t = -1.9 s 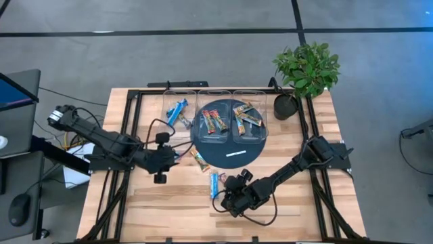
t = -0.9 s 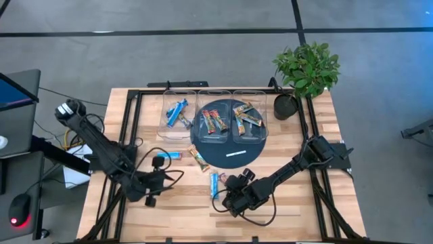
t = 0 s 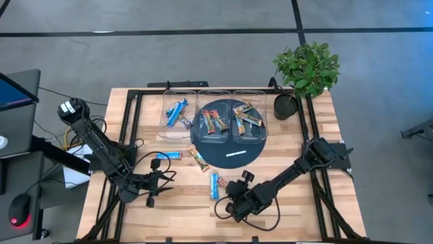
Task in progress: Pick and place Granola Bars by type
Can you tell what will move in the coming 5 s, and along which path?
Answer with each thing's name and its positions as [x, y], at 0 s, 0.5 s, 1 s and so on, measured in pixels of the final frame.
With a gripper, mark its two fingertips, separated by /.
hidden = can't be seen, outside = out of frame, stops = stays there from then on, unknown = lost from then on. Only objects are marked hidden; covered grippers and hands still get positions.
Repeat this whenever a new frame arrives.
red granola bar: [228, 186] [218, 181] [208, 140] hidden [223, 119] stops
robot's left gripper: [174, 181]/[174, 188] [174, 181]/[174, 188] [174, 181]/[174, 188] [174, 180]/[173, 187] [174, 180]/[173, 186] [174, 178]/[174, 184] [173, 174]/[173, 181] [171, 170]/[172, 176] stops
robot's right gripper: [230, 189]/[231, 185] [219, 183]/[221, 180] [207, 141]/[210, 139] [211, 119]/[214, 118] [210, 115]/[218, 112] [200, 137]/[208, 130] [204, 179]/[212, 171] [208, 181]/[216, 175] [210, 182]/[219, 177] [209, 186]/[218, 180] [215, 190]/[221, 184]

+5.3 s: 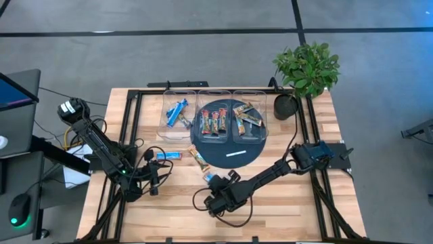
blue granola bar: [214, 184] [216, 187] [224, 160] [228, 132] [236, 119] [242, 117] [242, 115] [248, 121] stops
robot's right gripper: [217, 189]/[220, 186] [218, 189]/[220, 187] [224, 162]/[226, 161] [225, 132]/[228, 130] [237, 119]/[240, 118] [242, 118]/[245, 117] [242, 116]/[244, 115] [239, 115]/[247, 113] [226, 116]/[235, 112] [214, 148]/[220, 141] [224, 184]/[228, 177]

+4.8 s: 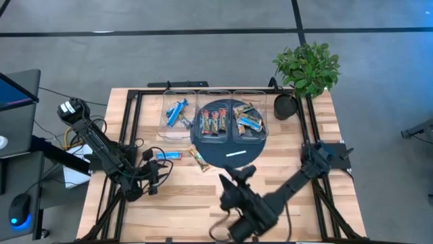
blue granola bar: [169, 155] [169, 155] [169, 155] [172, 162] [175, 170] [178, 176] [178, 179] [178, 180] [178, 181] [179, 183] [189, 177]
robot's left gripper: [169, 167]/[170, 173] [163, 155]/[165, 160] [160, 152]/[163, 158] [161, 157]/[164, 162] [171, 173]/[171, 180] [177, 174]/[175, 186] [181, 175]/[179, 188] [181, 175]/[179, 187] [181, 178]/[179, 187] [184, 181]/[182, 188] [193, 184]/[191, 190]
robot's right gripper: [220, 173]/[224, 165] [229, 193]/[232, 187] [229, 193]/[232, 188] [228, 194]/[231, 188] [228, 194]/[231, 188] [226, 189]/[229, 184] stops

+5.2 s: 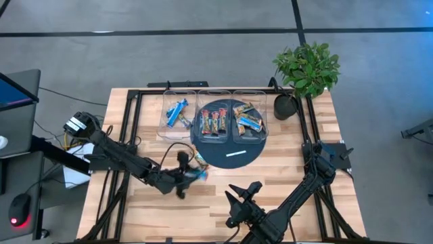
blue granola bar: [195, 173] [206, 129] [212, 116] [220, 119] [226, 125] stops
robot's left gripper: [201, 171]/[201, 177] [211, 122]/[214, 127] [215, 107]/[218, 112] [217, 108]/[221, 115] [211, 106]/[215, 115] [180, 132]/[181, 141] [168, 160]/[167, 169] [167, 170]/[166, 180] stops
robot's right gripper: [226, 191]/[229, 185] [226, 190]/[229, 185] [224, 188]/[227, 183] [224, 187]/[227, 182] [223, 185]/[226, 180] [216, 178]/[220, 173] [205, 164]/[209, 160] [196, 169]/[199, 164] [194, 167]/[198, 162] [196, 164]/[203, 157] [197, 165]/[203, 159]

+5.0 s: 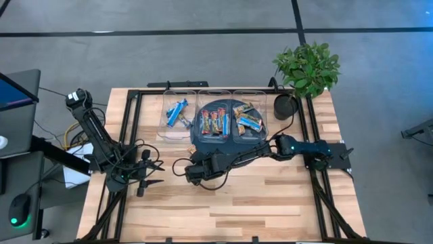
tan granola bar: [198, 158] [198, 159] [198, 161] [191, 164] [207, 153] [214, 140] [214, 126] [215, 117] [231, 114] [251, 113] [250, 113]
robot's right gripper: [197, 165]/[203, 159] [200, 163]/[202, 160] [200, 163]/[201, 162] [196, 168]/[197, 166] [217, 157]/[218, 156] [216, 147]/[217, 147] [218, 132]/[219, 132] [220, 125]/[220, 125] [228, 119]/[228, 119] [252, 117]/[252, 117] [251, 116]/[252, 115]

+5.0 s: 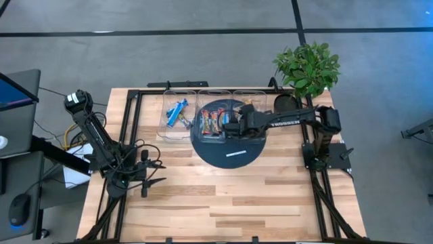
robot's left gripper: [166, 168]/[166, 178] [166, 168]/[166, 178] [166, 167]/[167, 177] [164, 154]/[167, 163] [165, 151]/[168, 161] [164, 151]/[168, 160] [161, 154]/[163, 166] [152, 140]/[154, 151] [151, 143]/[151, 154] [153, 147]/[153, 159] [164, 137]/[165, 148]
robot's right gripper: [251, 116]/[252, 115] [247, 115]/[254, 113] [239, 135]/[244, 129] [237, 143]/[243, 137] [244, 139]/[250, 133] [212, 176]/[213, 167] [210, 171]/[209, 160] [232, 160]/[230, 149] [247, 161]/[244, 151] [235, 152]/[232, 142] [237, 146]/[235, 137]

